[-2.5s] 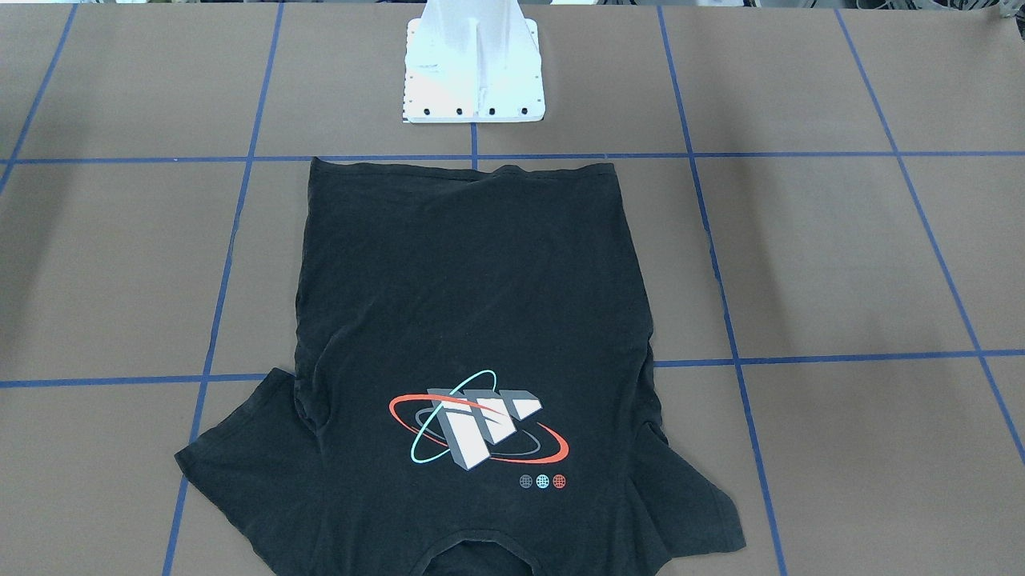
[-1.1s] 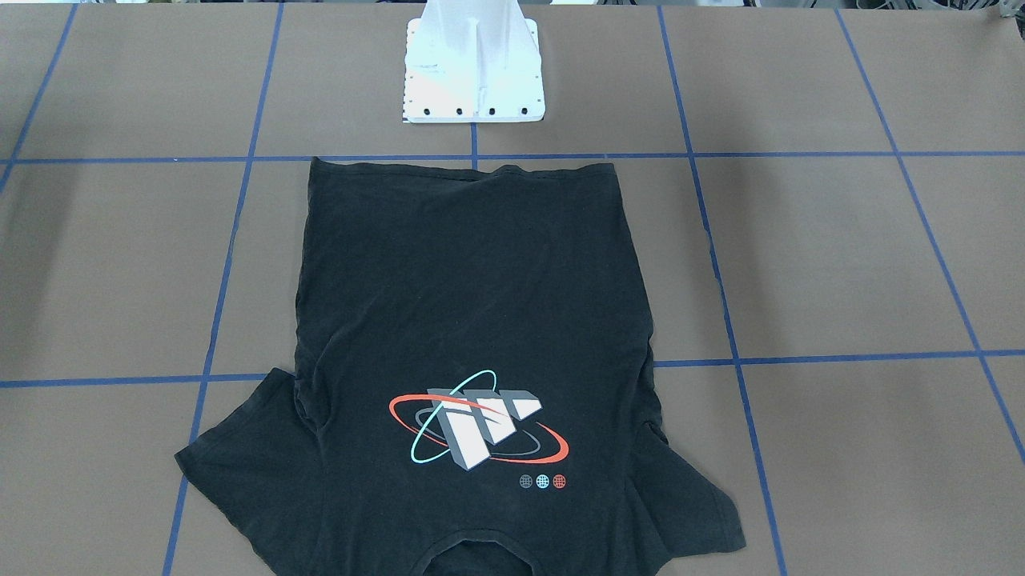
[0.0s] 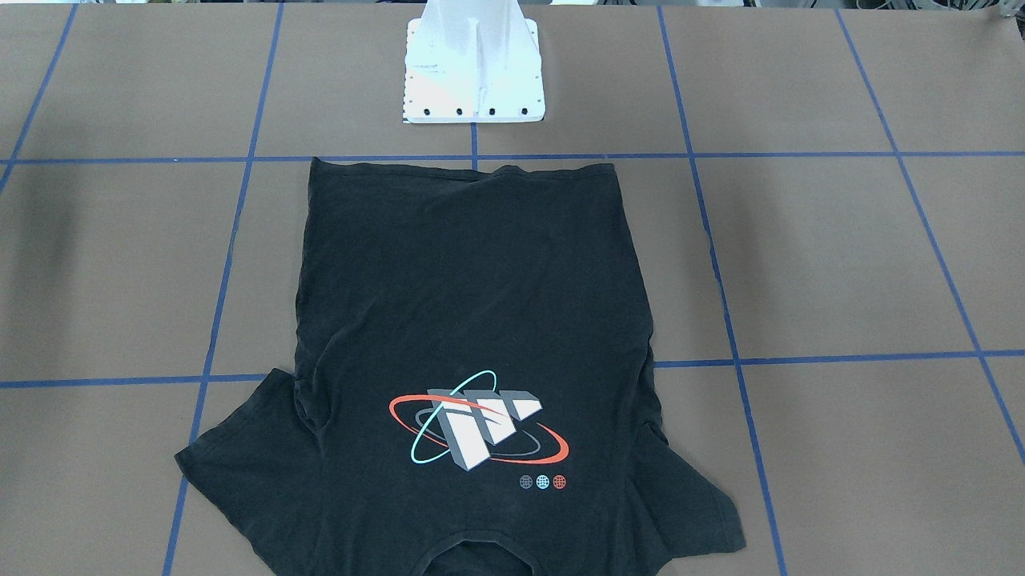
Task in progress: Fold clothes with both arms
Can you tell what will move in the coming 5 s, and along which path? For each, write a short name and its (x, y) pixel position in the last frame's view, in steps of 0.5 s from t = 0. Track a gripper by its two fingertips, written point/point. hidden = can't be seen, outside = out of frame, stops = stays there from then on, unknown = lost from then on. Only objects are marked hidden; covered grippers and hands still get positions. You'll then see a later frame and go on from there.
robot's right gripper: outside (62, 359)/outside (156, 420)/(90, 435) (192, 451)/(136, 460) (206, 453)/(159, 460) (198, 455)/(176, 458) (193, 463)/(193, 463) (243, 479)/(242, 479) (364, 454)/(363, 454) (415, 457)/(414, 457) (431, 462)/(412, 460)

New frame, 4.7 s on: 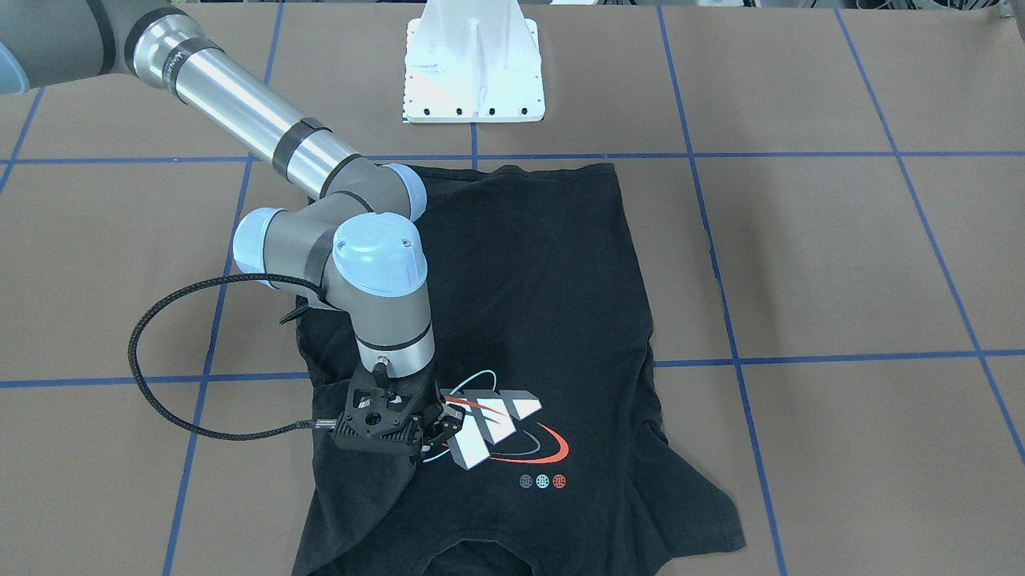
robot's left gripper: outside outside outside/(965, 349) (948, 496)/(869, 469) (853, 540)/(780, 526) (801, 528)/(737, 528) (766, 530)/(710, 532) (756, 531)/(711, 533) (742, 535)/(721, 536) (741, 536)/(725, 536) (731, 538)/(729, 538)
robot's right gripper: (419, 458)/(419, 458) (438, 464)/(404, 460) (419, 474)/(347, 473) (261, 460)/(186, 471) (135, 424)/(57, 442) (116, 419)/(38, 437) stops

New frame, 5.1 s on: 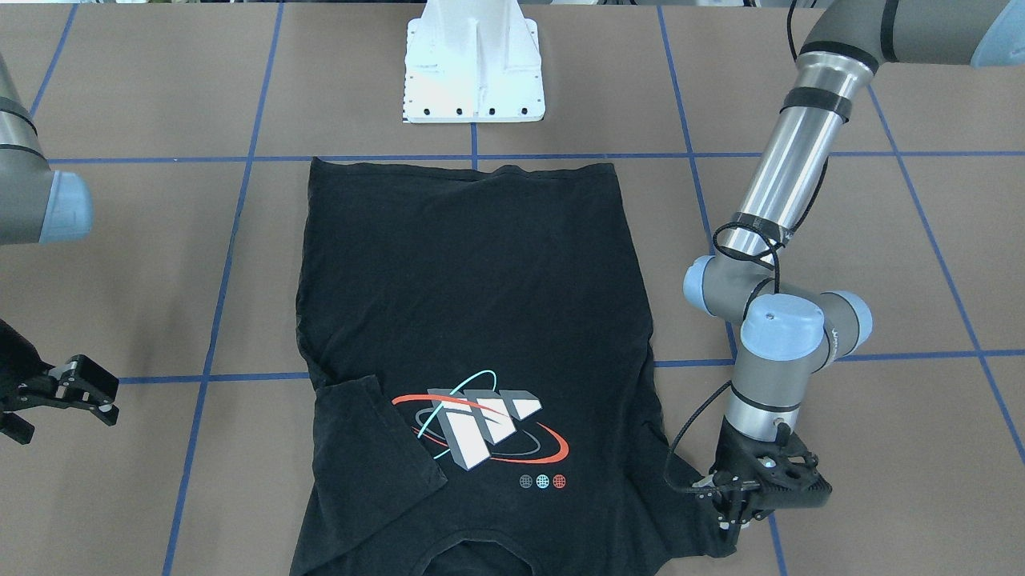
robot's left gripper: (727, 539)/(727, 539) (673, 531)/(673, 531) (568, 479)/(568, 479) (544, 469)/(538, 470) (638, 512)/(574, 510) (721, 538)/(651, 530) (691, 515)/(629, 504) (658, 485)/(619, 476) (653, 477)/(622, 469) (637, 473)/(629, 471) (629, 462)/(628, 461)

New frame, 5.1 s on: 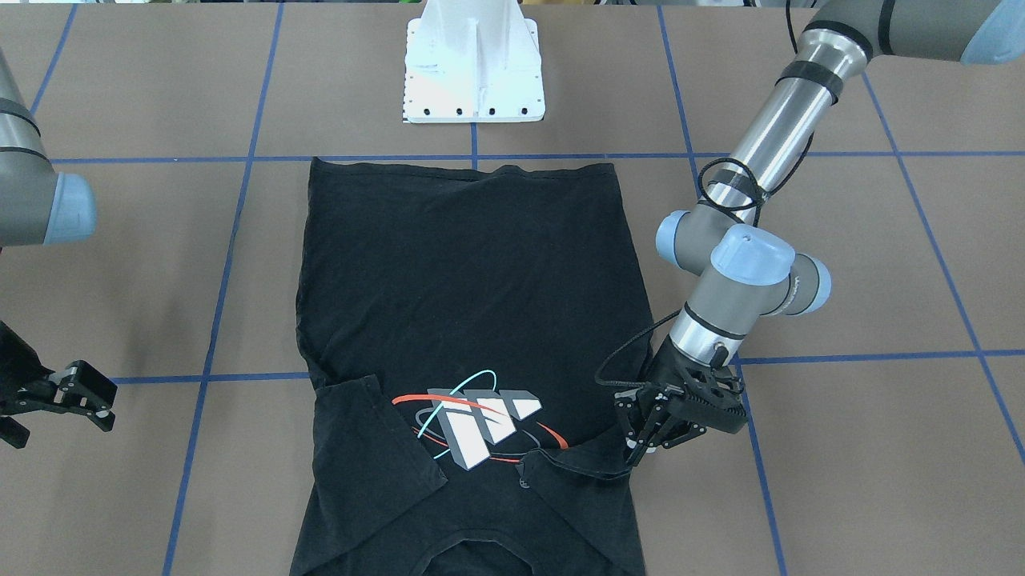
robot's left gripper: (631, 457)/(630, 456) (614, 421)/(613, 421) (579, 396)/(578, 396) (592, 394)/(560, 380) (635, 369)/(583, 344) (670, 313)/(622, 289) (655, 259)/(614, 243) (629, 180)/(590, 169) (619, 166)/(581, 163) (612, 174)/(586, 172) (618, 176)/(593, 175)
robot's right gripper: (109, 426)/(30, 441) (109, 426)/(30, 441) (109, 425)/(30, 441) (117, 424)/(39, 439) (159, 415)/(86, 426) (232, 328)/(169, 335) (279, 216)/(223, 221) (311, 182)/(258, 187) (315, 178)/(262, 184) stops

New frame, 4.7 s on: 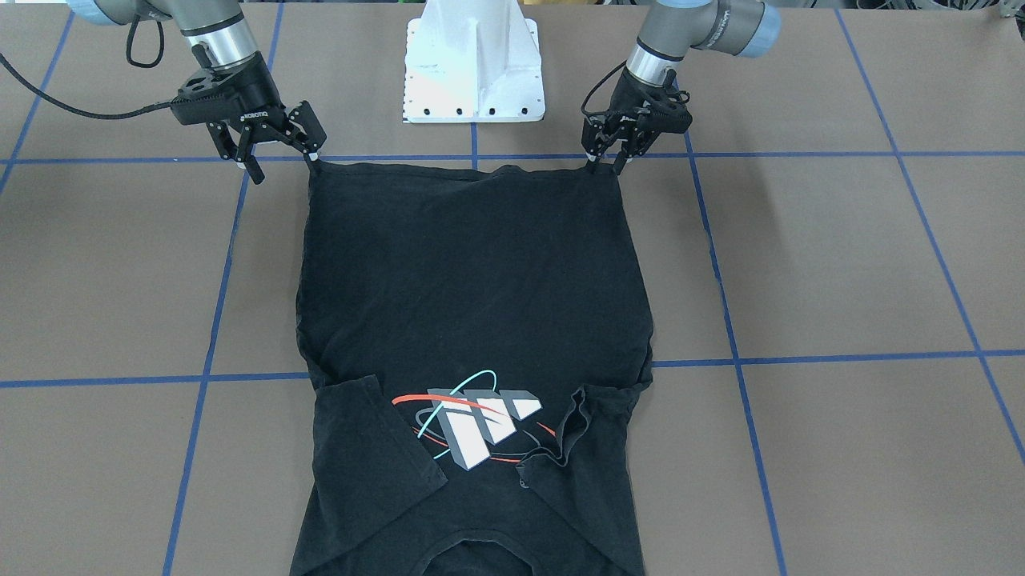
robot's left gripper: (614, 175)/(589, 174) (619, 176)/(595, 176) (617, 176)/(597, 175) (608, 176)/(607, 176) (602, 174)/(602, 174) (594, 171)/(593, 171) stops
robot's right gripper: (317, 177)/(265, 183) (318, 177)/(265, 183) (317, 177)/(264, 183) (317, 177)/(264, 183) (321, 177)/(268, 182) (328, 180)/(276, 184) (327, 184)/(282, 186) (333, 172)/(294, 174) (330, 167)/(303, 169) (326, 167)/(305, 168) (321, 167)/(315, 167)

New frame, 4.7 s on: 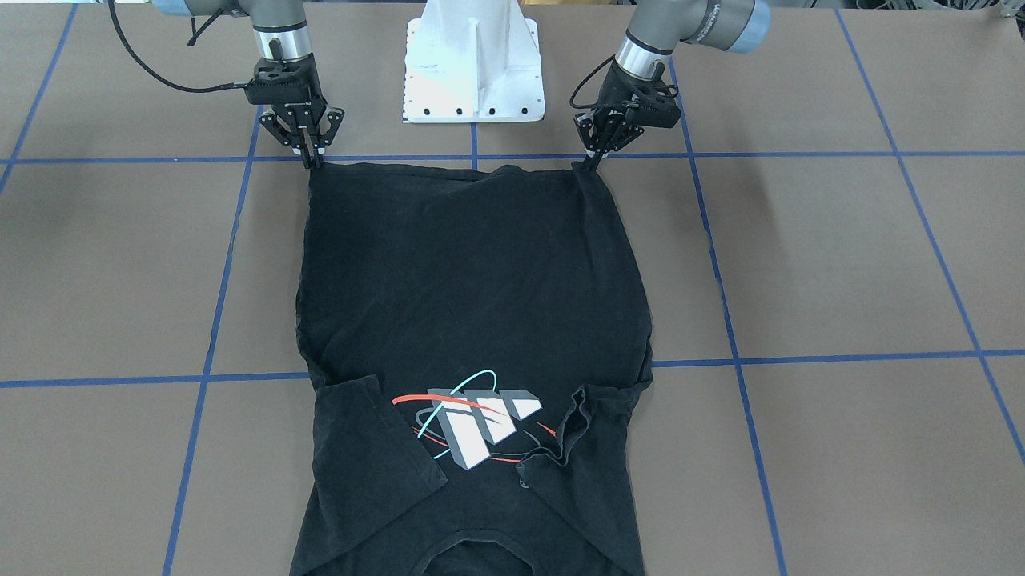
black printed T-shirt: (471, 379) (468, 366) (465, 352) (462, 320) (458, 251) (456, 267) (454, 283) (455, 297) (459, 311) (462, 322) (463, 326)
robot's left gripper: (589, 170)/(588, 170) (587, 170)/(587, 170) (583, 152)/(583, 152) (578, 83)/(577, 83) (575, 3)/(574, 3) (580, 75)/(579, 75) (592, 160)/(591, 160) (616, 202)/(615, 202) (624, 266)/(623, 266) (622, 329)/(621, 329) (633, 373)/(632, 373)
robot's right gripper: (322, 168)/(311, 168) (320, 167)/(318, 167) (323, 147)/(322, 147) (321, 58)/(320, 58) outside (320, 22)/(319, 22) (293, 67)/(292, 67) (286, 133)/(285, 133) (298, 221)/(297, 221) (297, 313)/(296, 312) (290, 377)/(289, 377)

